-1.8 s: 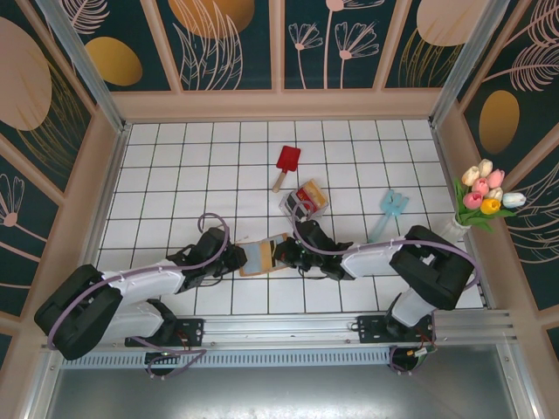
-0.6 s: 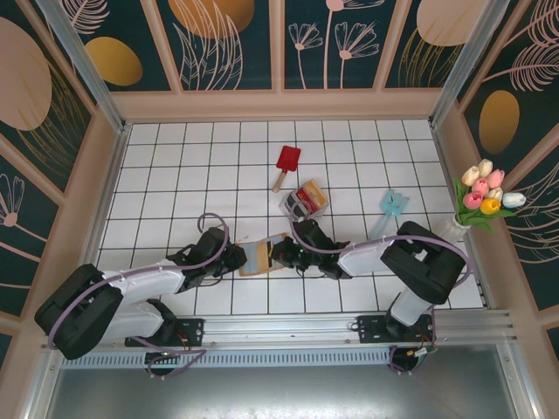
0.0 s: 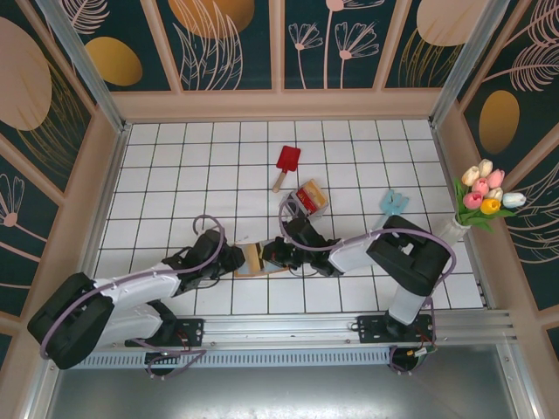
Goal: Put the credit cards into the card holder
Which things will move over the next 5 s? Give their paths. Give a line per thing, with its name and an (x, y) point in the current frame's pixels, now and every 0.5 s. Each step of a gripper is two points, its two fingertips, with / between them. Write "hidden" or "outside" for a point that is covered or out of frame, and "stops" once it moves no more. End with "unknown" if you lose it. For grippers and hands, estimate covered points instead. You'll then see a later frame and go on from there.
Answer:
robot's left gripper: (235, 259)/(242, 256) (231, 262)/(232, 262) (232, 261)/(233, 261) (232, 261)/(233, 261) (232, 262)/(233, 261) (233, 262)/(233, 262) (231, 262)/(232, 261) (227, 238)/(236, 233) (267, 215)/(280, 209) (274, 219)/(286, 212) (276, 219)/(288, 212)
robot's right gripper: (262, 255)/(262, 255) (271, 255)/(271, 255) (261, 255)/(261, 255) (259, 258)/(260, 258) (253, 258)/(257, 260) (260, 259)/(263, 260) (258, 257)/(265, 259) (295, 193)/(309, 193) (301, 201)/(312, 196) (305, 201)/(316, 196) (308, 198)/(316, 195)

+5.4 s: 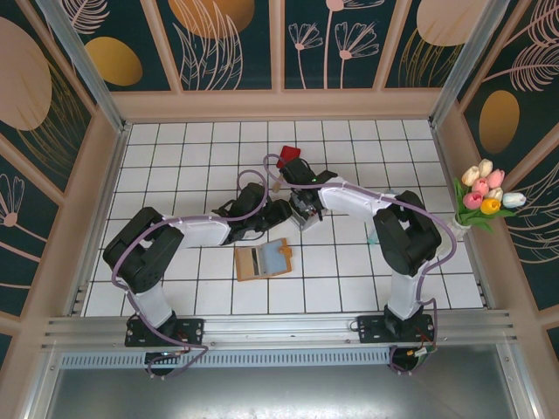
red credit card: (307, 203) (307, 202) (307, 201) (304, 192) (300, 182) (290, 187) (279, 192) (256, 228) (256, 242) (257, 256) (261, 259)
robot's left gripper: (277, 217)/(289, 211) (278, 219)/(290, 212) (278, 219)/(290, 212) (278, 218)/(290, 211) (265, 205)/(275, 197) (272, 192)/(275, 187) (274, 185)/(274, 185) (246, 244)/(246, 243) (247, 255)/(247, 254) (251, 260)/(252, 260) (257, 260)/(257, 259)
robot's right gripper: (311, 197)/(317, 194) (313, 195)/(318, 193) (314, 194)/(317, 192) (313, 189)/(313, 189) (309, 180)/(309, 180) (294, 180)/(294, 180) (292, 182)/(292, 183) (284, 229)/(294, 231) (279, 249)/(290, 250) stops

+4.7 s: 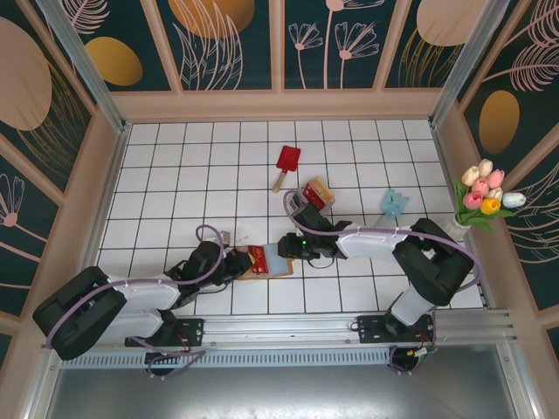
red credit card: (258, 259) (265, 259) (277, 258) stops
robot's left gripper: (253, 260)/(254, 260) (259, 259)/(259, 259) (273, 259)/(274, 258) (272, 259)/(279, 256) (266, 256)/(273, 253) (267, 246)/(276, 243) (274, 222)/(284, 216) (278, 218)/(287, 211) stops
robot's right gripper: (281, 251)/(291, 252) (282, 251)/(291, 252) (282, 251)/(291, 252) (284, 249)/(295, 250) (291, 247)/(301, 249) (302, 223)/(313, 224) (302, 201)/(313, 198) (301, 203)/(311, 199) (301, 202)/(310, 197) (304, 201)/(312, 196) (306, 199)/(312, 196)

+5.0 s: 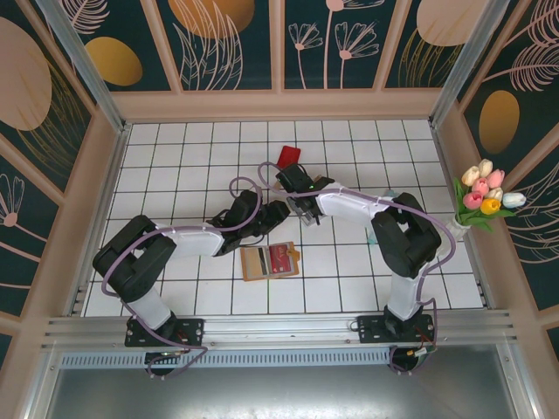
black credit card: hidden hidden hidden (293, 184) (287, 185) (287, 193) (285, 219) (287, 240) (287, 247) (287, 247) (281, 242)
robot's left gripper: (279, 217)/(288, 210) (279, 218)/(288, 210) (277, 219)/(287, 211) (264, 203)/(274, 194) (277, 185)/(279, 182) (278, 183)/(278, 183) (257, 206)/(266, 198) (230, 255)/(244, 246) (244, 260)/(253, 254) (248, 251)/(254, 247) (248, 249)/(251, 247)
robot's right gripper: (306, 199)/(312, 196) (308, 196)/(311, 194) (306, 192)/(308, 191) (305, 178)/(306, 178) (294, 180)/(294, 180) (294, 183)/(295, 183) (301, 192)/(301, 192) (290, 239)/(290, 239) (293, 244)/(293, 244) stops

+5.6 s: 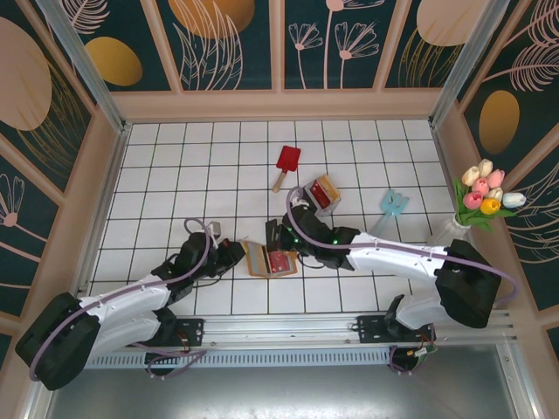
gold card with black stripe: (259, 258) (259, 259) (259, 259) hidden hidden hidden (259, 258) (265, 255) (272, 252) (276, 250) hidden
black credit card: (273, 236) (257, 245) hidden hidden hidden hidden (265, 248) (271, 246) (277, 245) (286, 242) (295, 241)
robot's left gripper: (245, 249)/(246, 249) (245, 249)/(245, 248) (244, 249)/(244, 249) (244, 247)/(244, 247) (243, 246)/(244, 246) (239, 250)/(239, 249) (238, 251)/(238, 250) (240, 248)/(241, 248) (258, 238)/(259, 237) (271, 233)/(271, 233) (254, 238)/(254, 238)
robot's right gripper: (277, 233)/(278, 233) (260, 237)/(260, 237) (251, 239)/(251, 239) (256, 239)/(256, 239) (253, 238)/(253, 238) (280, 237)/(281, 237) (276, 244)/(277, 244) (266, 246)/(266, 246) (270, 244)/(270, 244) (296, 235)/(297, 235) (301, 237)/(302, 237)

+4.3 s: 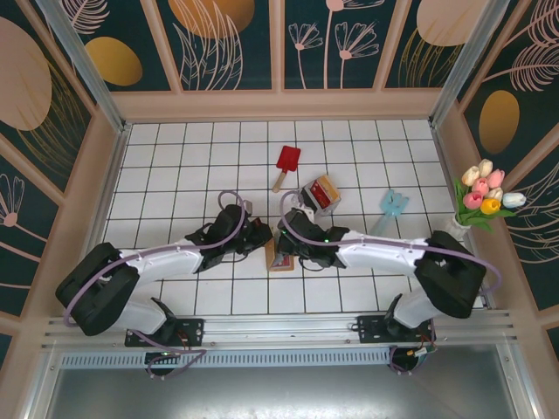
orange card holder: (279, 251) (279, 253) (268, 254) (269, 255) stops
black credit card: (281, 244) (296, 240) (292, 244) (285, 244) (269, 246) (273, 251) (276, 254) (276, 254) (276, 253) (274, 256) (270, 257)
robot's left gripper: (271, 233)/(272, 233) (263, 235)/(263, 235) (241, 245)/(241, 245) (241, 247)/(241, 247) (240, 252)/(241, 252) stops
robot's right gripper: (285, 239)/(286, 239) (305, 235)/(305, 235) (298, 241)/(298, 241) (288, 239)/(288, 239) (273, 243)/(273, 243) (275, 245)/(275, 245) (283, 250)/(283, 250) (279, 253)/(279, 254) (281, 247)/(281, 247) (280, 254)/(280, 254) (275, 255)/(275, 255)

